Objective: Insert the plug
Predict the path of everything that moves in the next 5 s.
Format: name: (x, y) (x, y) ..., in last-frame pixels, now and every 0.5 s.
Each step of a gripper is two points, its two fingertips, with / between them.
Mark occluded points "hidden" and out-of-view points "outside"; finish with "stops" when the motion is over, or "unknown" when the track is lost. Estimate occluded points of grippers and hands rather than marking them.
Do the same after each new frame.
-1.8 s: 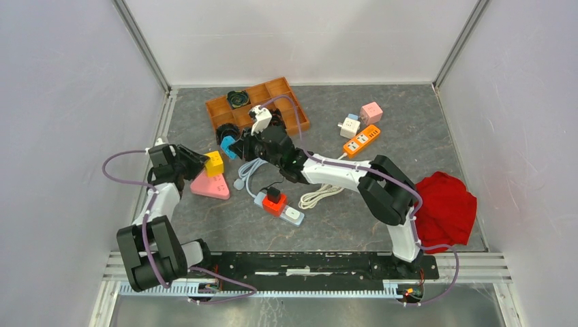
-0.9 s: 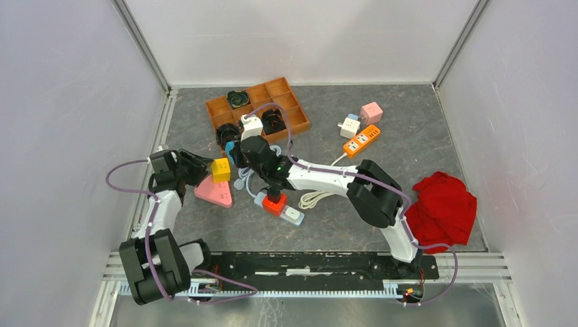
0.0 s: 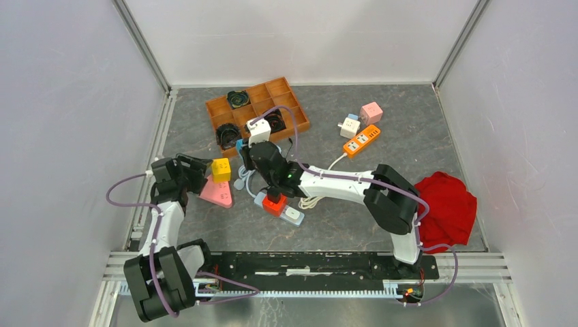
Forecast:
blue plug adapter: (241, 149) (247, 150) (249, 148) (249, 149) (247, 148) (247, 149) (243, 150) (231, 151) (229, 156) stops
yellow cube socket: (220, 170) (230, 169) (233, 169) (233, 169) (232, 169) (229, 171) stops
pink triangular power strip: (217, 191) (223, 190) (224, 189) (222, 187) (222, 188) (226, 193) stops
robot's left gripper: (206, 178)/(211, 161) (215, 176)/(217, 158) (216, 174)/(220, 156) (197, 174)/(204, 162) (203, 170)/(206, 165) (207, 184)/(209, 179) (202, 185)/(209, 171) (204, 169)/(211, 156) (210, 170)/(216, 161) stops
robot's right gripper: (243, 149)/(246, 148) (249, 151)/(252, 150) (251, 149)/(254, 148) (249, 149)/(252, 148) (250, 147)/(253, 146) (250, 150)/(253, 149) (245, 151)/(248, 150) (232, 150)/(235, 148) (231, 156)/(234, 155) stops

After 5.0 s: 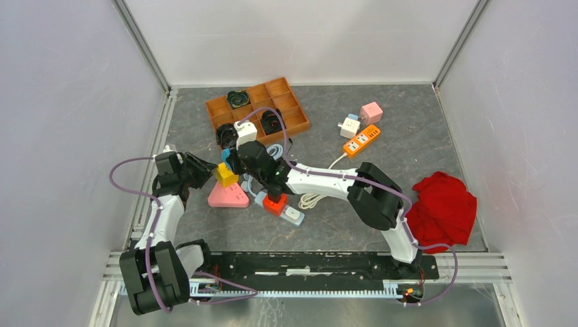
blue plug adapter: (228, 159) (227, 158) (225, 159) (224, 161) (224, 161) (224, 160) (227, 159) (233, 154) (238, 147) (242, 143) (250, 142)
robot's left gripper: (211, 172)/(216, 166) (211, 172)/(216, 165) (212, 172)/(216, 166) (213, 171)/(217, 166) (213, 171)/(217, 166) (213, 171)/(216, 166) (213, 171)/(216, 166) (213, 171)/(216, 166) (209, 166)/(217, 155) (229, 150)/(235, 143) (242, 141)/(243, 141)
robot's right gripper: (229, 157)/(232, 156) (228, 158)/(231, 157) (227, 158)/(230, 157) (225, 160)/(228, 159) (226, 158)/(229, 157) (227, 158)/(230, 157) (228, 157)/(231, 156) (233, 157)/(236, 155) (235, 153)/(238, 152) (245, 142)/(247, 140) (252, 142)/(254, 141)

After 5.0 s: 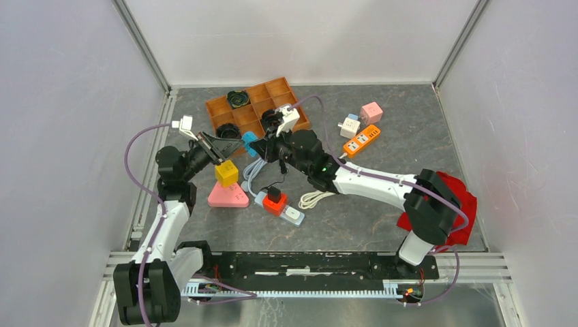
blue plug adapter: (250, 142) (254, 140) (257, 139) (260, 142) (261, 143) (248, 147) (235, 149) hidden hidden hidden (235, 160)
robot's left gripper: (242, 141)/(243, 141) (248, 146)/(253, 145) (253, 146)/(253, 146) (254, 149)/(254, 149) (237, 148)/(245, 145) (222, 161)/(231, 154) (205, 173)/(215, 162) (211, 176)/(217, 167) stops
robot's right gripper: (252, 142)/(254, 141) (256, 137)/(258, 136) (261, 139)/(263, 138) (264, 142)/(265, 141) (266, 143)/(267, 142) (254, 149)/(256, 148) (234, 150)/(237, 148) (227, 153)/(229, 152) (226, 158)/(228, 156) (225, 159)/(227, 157) (237, 161)/(239, 159)

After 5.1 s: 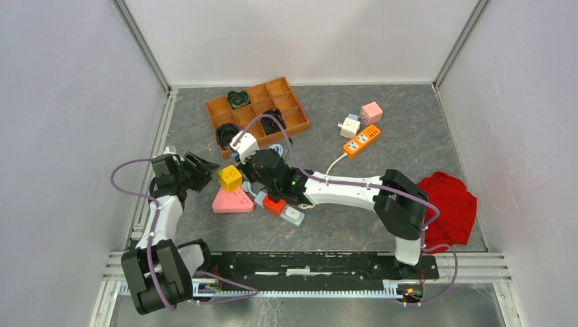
blue plug adapter: (237, 160) (251, 145) (264, 133) (260, 139) (257, 145) (255, 158) (252, 175) (244, 190) stops
robot's left gripper: (211, 176)/(218, 166) (212, 175)/(218, 165) (235, 148)/(239, 144) (247, 142)/(248, 151) (253, 149)/(253, 151) (254, 147)/(253, 154) (209, 140)/(226, 130) (203, 171)/(217, 156) stops
robot's right gripper: (239, 162)/(242, 159) (245, 182)/(247, 179) (267, 132)/(270, 131) (264, 144)/(265, 142) (264, 143)/(265, 141) (269, 143)/(270, 142) (255, 175)/(257, 173) (244, 197)/(246, 195) (242, 192)/(244, 190) stops

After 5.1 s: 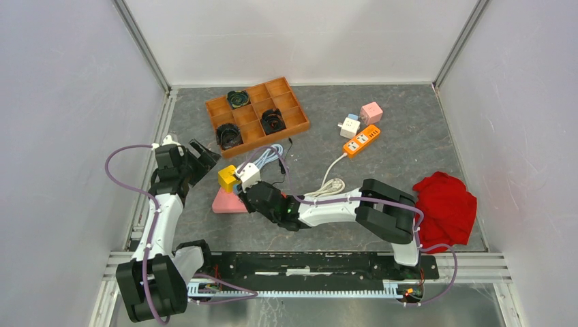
blue plug adapter: (240, 190) (241, 191) (241, 191) (255, 167) (270, 137) (272, 138) (275, 139) (277, 145) (278, 149) stops
robot's left gripper: (205, 170)/(219, 156) (205, 170)/(219, 156) (205, 170)/(219, 156) (205, 169)/(219, 155) (229, 147)/(240, 142) (257, 142)/(263, 146) (264, 147)/(264, 147) (264, 152)/(264, 152) (267, 156)/(267, 156) (268, 158)/(268, 158) (260, 144)/(267, 150)
robot's right gripper: (241, 193)/(243, 191) (241, 193)/(244, 191) (244, 193)/(246, 191) (241, 187)/(244, 185) (271, 138)/(273, 137) (276, 138)/(277, 137) (278, 141)/(279, 139) (280, 153)/(282, 146) (275, 158)/(276, 147) (271, 158)/(272, 152) (272, 154)/(273, 151)

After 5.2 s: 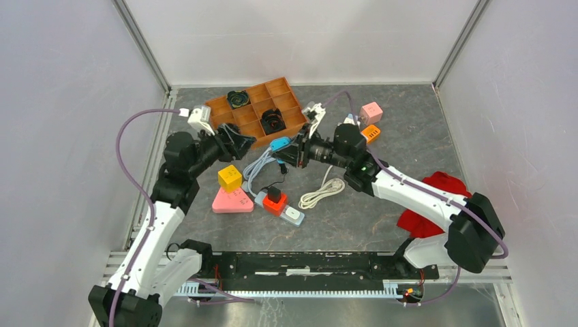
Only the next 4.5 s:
blue plug adapter: (280, 148) (235, 182) hidden hidden hidden hidden hidden hidden hidden hidden
robot's left gripper: (240, 138)/(254, 137) (199, 168)/(212, 156) (202, 176)/(214, 163) (203, 176)/(214, 164) (202, 178)/(213, 165) stops
robot's right gripper: (272, 154)/(273, 151) (236, 187)/(238, 184) (241, 204)/(243, 201) (242, 201)/(244, 198) stops

